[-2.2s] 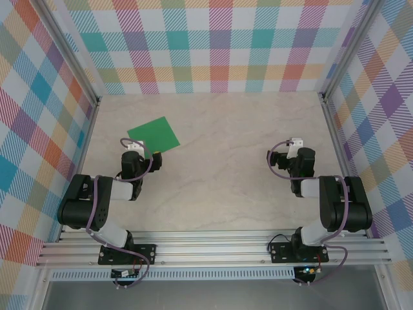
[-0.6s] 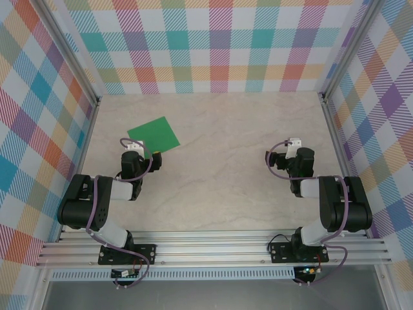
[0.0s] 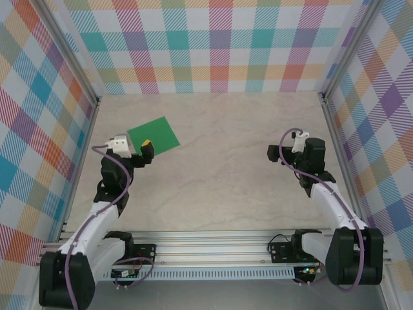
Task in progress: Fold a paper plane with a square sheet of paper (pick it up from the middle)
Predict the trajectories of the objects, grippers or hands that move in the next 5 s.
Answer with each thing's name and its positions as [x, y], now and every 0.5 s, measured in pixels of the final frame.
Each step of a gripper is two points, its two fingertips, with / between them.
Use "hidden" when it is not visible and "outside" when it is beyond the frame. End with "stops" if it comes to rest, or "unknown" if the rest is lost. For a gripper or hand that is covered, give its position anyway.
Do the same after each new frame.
green square paper: [153, 138] [153, 138] [153, 138] [153, 138] [154, 140] [169, 154] [193, 175] [201, 182] [201, 182] [201, 182] [209, 180]
robot's left gripper: [123, 143]/[147, 141] [120, 158]/[140, 147] [153, 145]/[172, 136] [163, 145]/[181, 137] [161, 138]/[179, 131] [175, 154]/[194, 147] [207, 184]/[227, 179] [177, 175]/[198, 169] [147, 188]/[169, 181] [138, 193]/[160, 185] [143, 187]/[165, 180]
robot's right gripper: [271, 147]/[292, 147] [262, 155]/[276, 165] [257, 155]/[268, 163] [254, 159]/[265, 166] [254, 159]/[266, 166] [255, 160]/[268, 168] [259, 163]/[273, 172] [254, 164]/[266, 171] [226, 180]/[239, 185] [200, 177]/[212, 180] [208, 184]/[220, 186]

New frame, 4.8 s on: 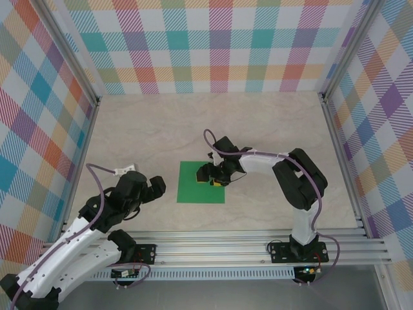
green square paper: [201, 182] [221, 177] [221, 177] [221, 177] [221, 177] [221, 177] [221, 177] [221, 177] [221, 177] [222, 177] [219, 173]
robot's left gripper: [137, 190]/[160, 182] [155, 178]/[177, 171] [157, 170]/[177, 163] [160, 170]/[179, 162] [154, 169]/[173, 161] [157, 172]/[175, 163] [157, 172]/[176, 164] [157, 174]/[176, 165] stops
robot's right gripper: [199, 181]/[211, 184] [217, 175]/[230, 176] [214, 173]/[236, 174] [218, 166]/[241, 168] [212, 172]/[233, 173] [209, 174]/[231, 173] [211, 176]/[231, 175] [211, 176]/[231, 175] [213, 176]/[229, 175] [217, 176]/[226, 175] [217, 173]/[223, 173]

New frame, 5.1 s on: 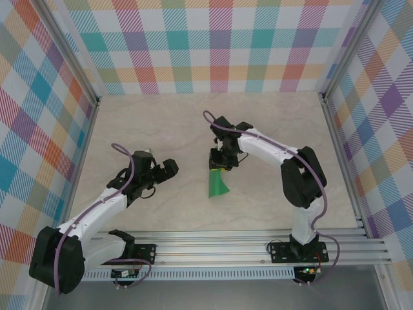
robot's left gripper: [155, 175]/[174, 166] [161, 177]/[179, 168] [168, 175]/[185, 166] [176, 174]/[194, 167] [178, 173]/[196, 166] [171, 170]/[190, 162] stops
robot's right gripper: [213, 169]/[219, 170] [216, 170]/[223, 174] [223, 172]/[235, 177] [230, 174]/[240, 178] [225, 169]/[231, 173] [214, 158]/[219, 161] [210, 160]/[216, 163] [215, 166]/[226, 169] [216, 167]/[227, 169] stops

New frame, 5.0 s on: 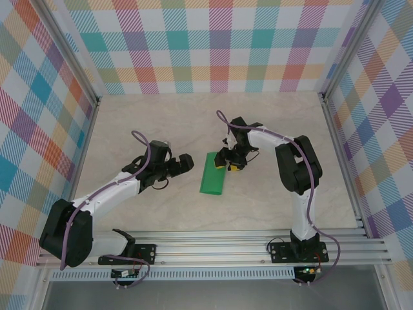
robot's left gripper: [172, 170]/[191, 163] [172, 170]/[191, 163] [172, 170]/[191, 162] [172, 169]/[191, 162] [174, 169]/[192, 161] [175, 169]/[193, 161] [175, 168]/[193, 161] [176, 169]/[194, 161] [176, 169]/[194, 161] [177, 169]/[195, 161] [181, 169]/[192, 164]

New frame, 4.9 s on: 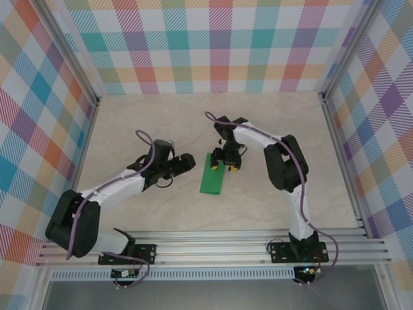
robot's left gripper: [179, 169]/[193, 162] [189, 170]/[189, 170] [201, 167]/[201, 167] [208, 169]/[208, 169] [209, 171]/[209, 170] [207, 166]/[207, 166] [202, 162]/[202, 162] [203, 164]/[203, 164] [206, 169]/[206, 169] stops

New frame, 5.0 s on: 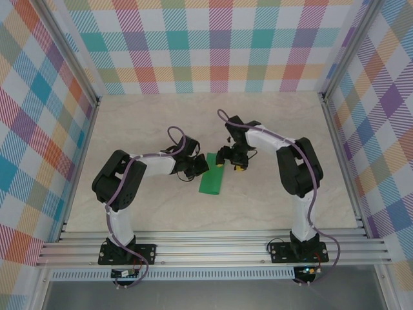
robot's right gripper: [220, 166]/[234, 169] [219, 166]/[219, 166] [218, 171]/[218, 171] [220, 176]/[220, 176] [220, 176]/[220, 176] [221, 177]/[221, 177] [221, 180]/[222, 181] [220, 184]/[220, 184] [220, 184]/[220, 185] [219, 189]/[220, 189] [218, 192]/[218, 193]

